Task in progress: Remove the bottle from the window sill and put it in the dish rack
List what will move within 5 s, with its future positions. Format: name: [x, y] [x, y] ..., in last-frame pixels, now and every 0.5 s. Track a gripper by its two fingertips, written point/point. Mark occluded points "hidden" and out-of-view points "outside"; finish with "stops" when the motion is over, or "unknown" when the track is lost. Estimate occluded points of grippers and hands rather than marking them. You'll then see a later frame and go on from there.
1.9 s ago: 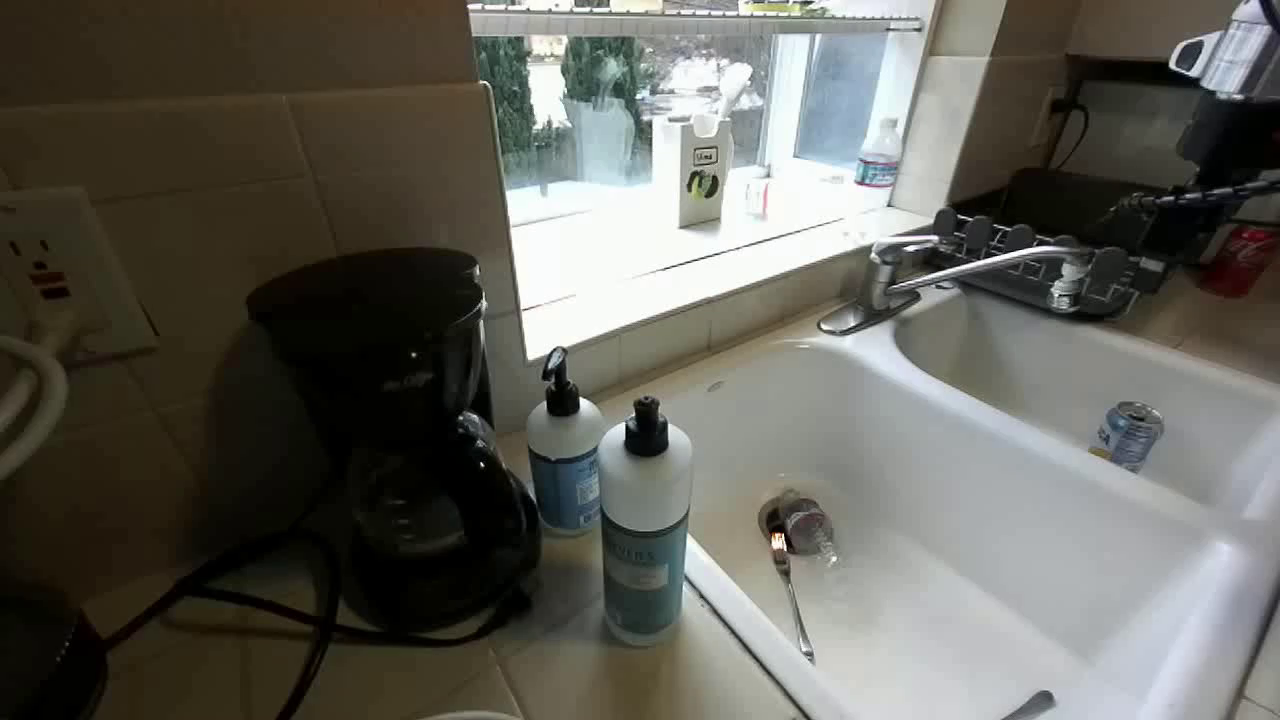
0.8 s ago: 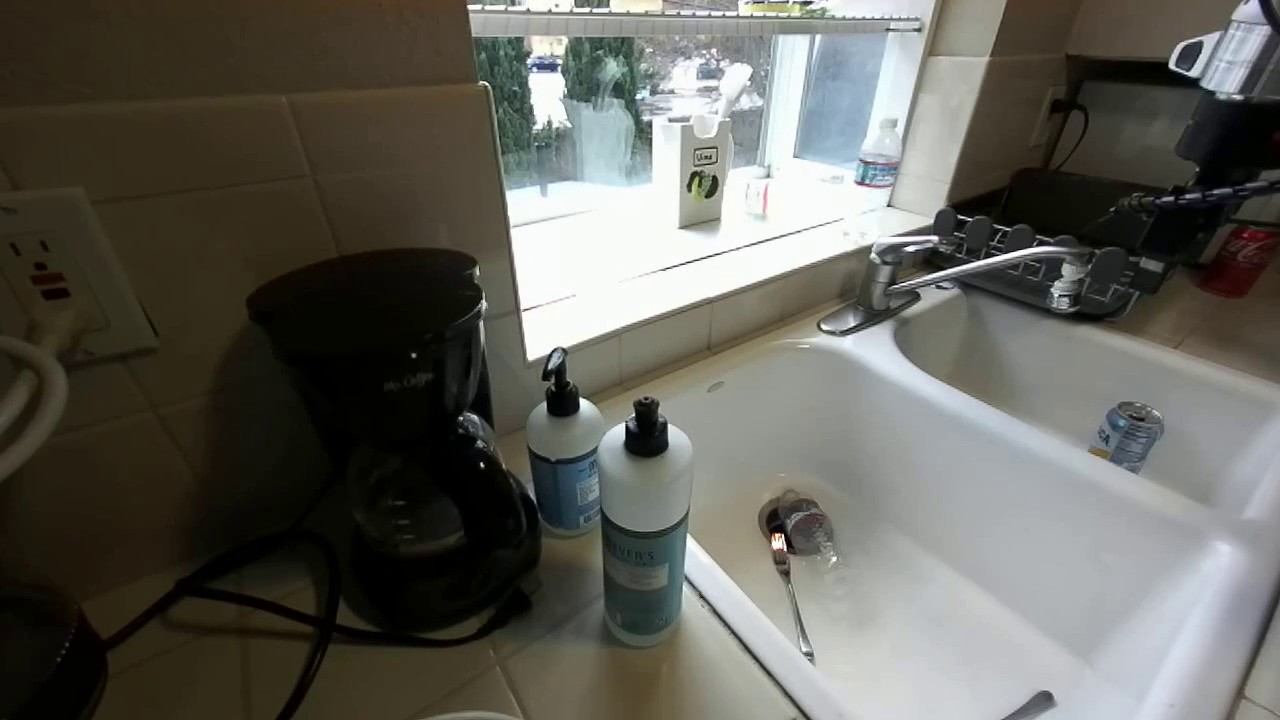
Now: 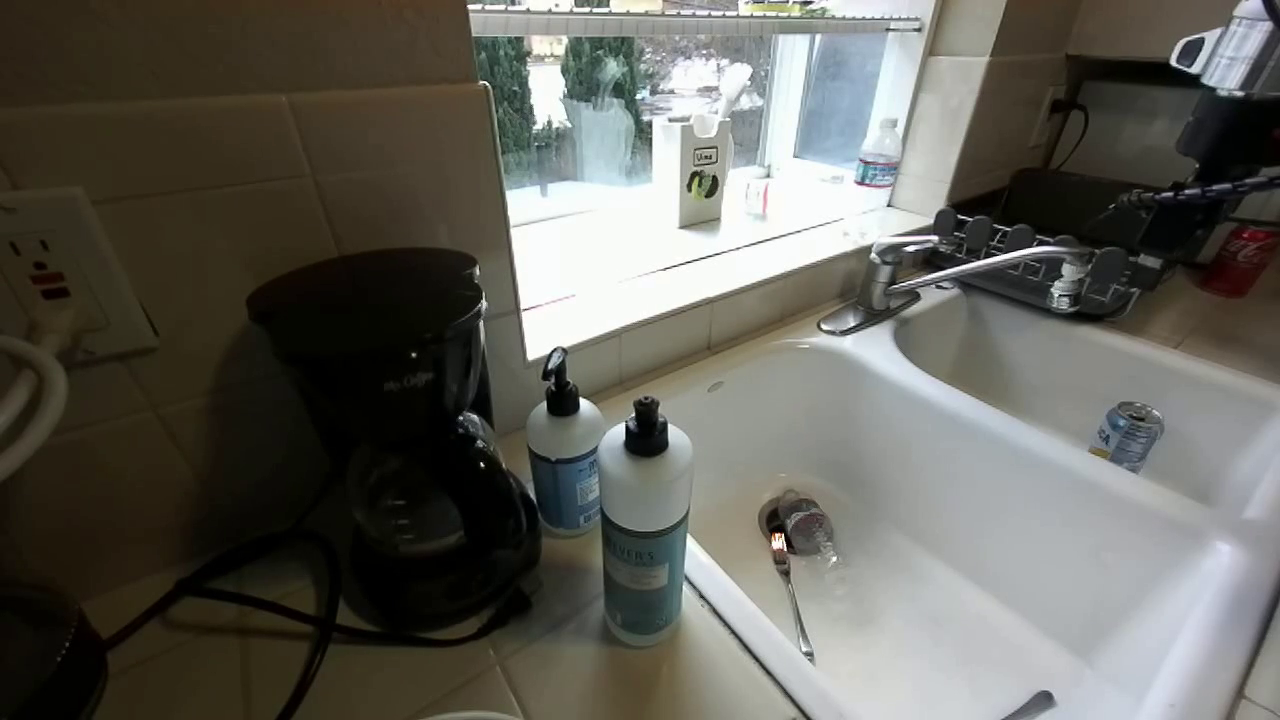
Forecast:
black robot gripper: [1140, 250]/[1168, 260] [1112, 179]/[1144, 187] [1056, 108]/[1078, 118] [1050, 104]/[1068, 114] [1045, 101]/[1061, 112] [1024, 103]/[1041, 112] [970, 110]/[983, 114] [925, 106]/[948, 103] [906, 107]/[933, 103] [891, 113]/[922, 109] [884, 120]/[910, 118]

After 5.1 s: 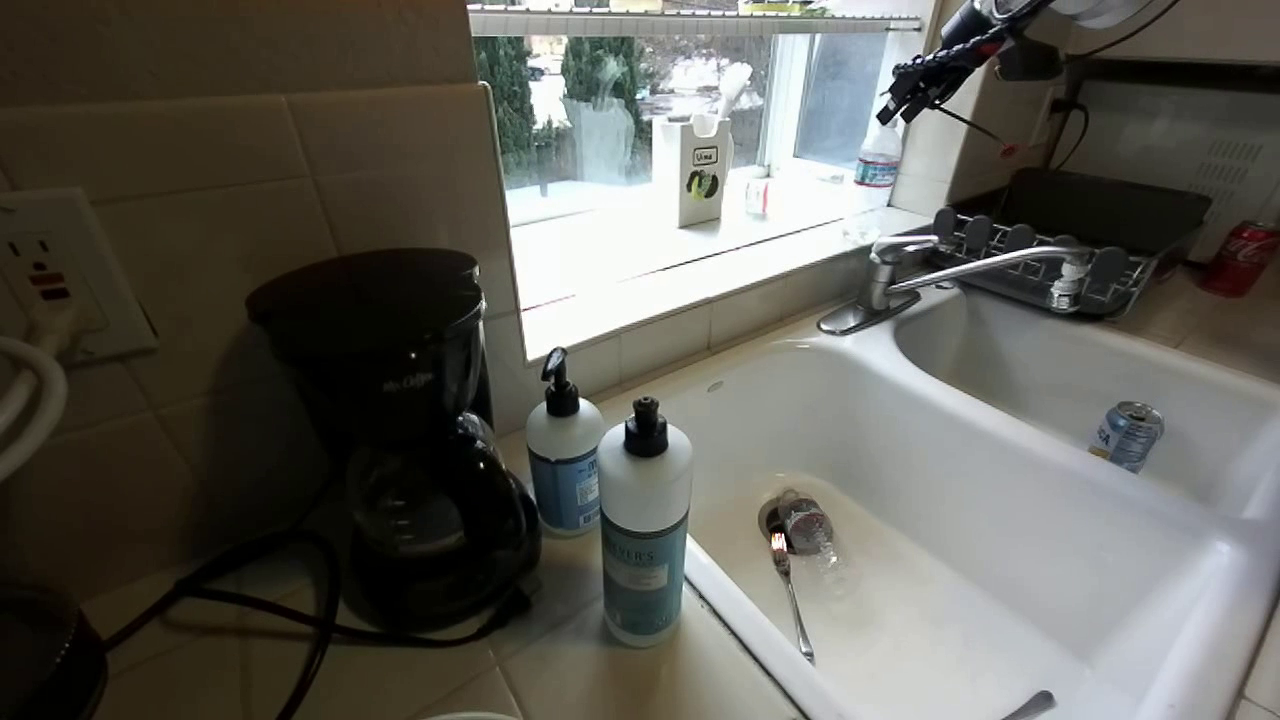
clear plastic water bottle: [874, 174] [874, 174] [877, 171] [897, 160] [986, 137] [1093, 131] [1099, 135] [1058, 160] [1024, 178] [1011, 188] [996, 190]
black robot gripper: [882, 122]/[906, 120] [878, 124]/[899, 121] [881, 120]/[899, 116] [904, 103]/[920, 99] [1005, 63]/[1021, 60] [1128, 50]/[1146, 52] [1137, 59]/[1155, 64] [1091, 86]/[1107, 92] [1042, 112]/[1062, 116] [1025, 124]/[1043, 126] [1010, 124]/[1028, 126]

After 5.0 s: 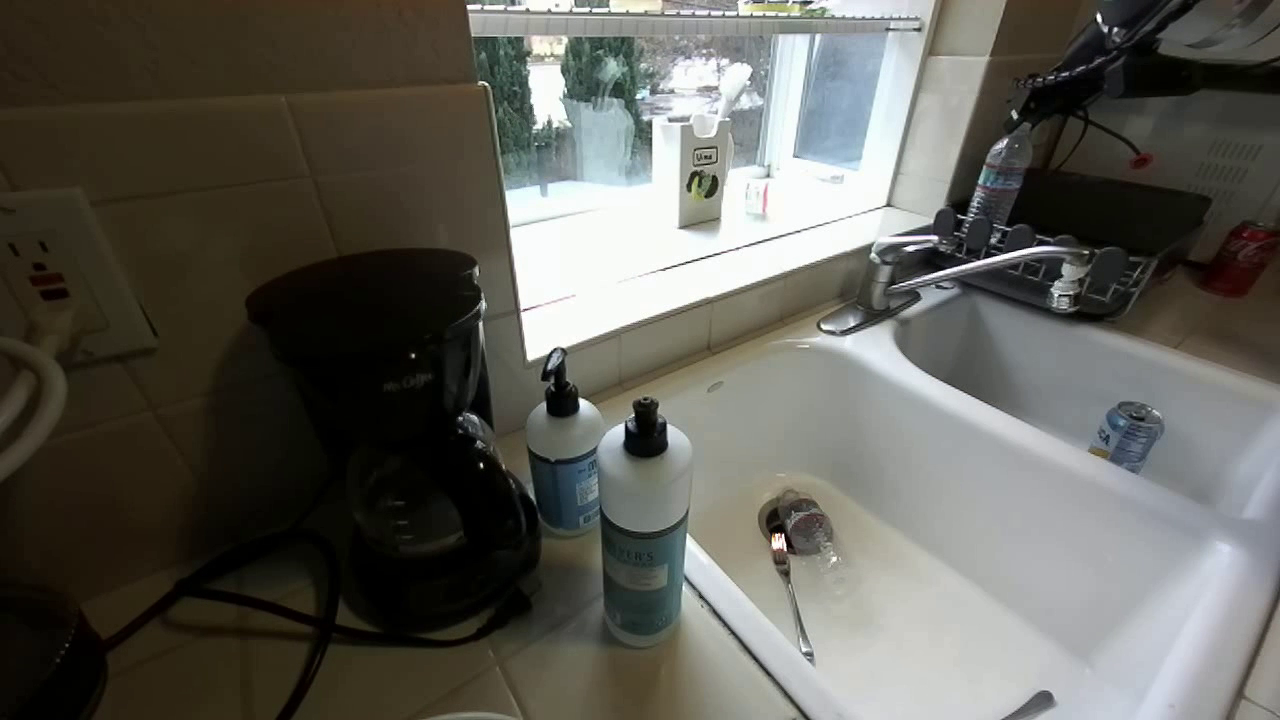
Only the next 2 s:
clear plastic water bottle: [996, 190] [995, 194] [992, 198] [980, 200] [968, 202]
black robot gripper: [1010, 124]/[1028, 126] [1010, 129]/[1028, 132] [1010, 132]/[1026, 138] [1007, 116]/[1014, 135] [1004, 100]/[1002, 132]

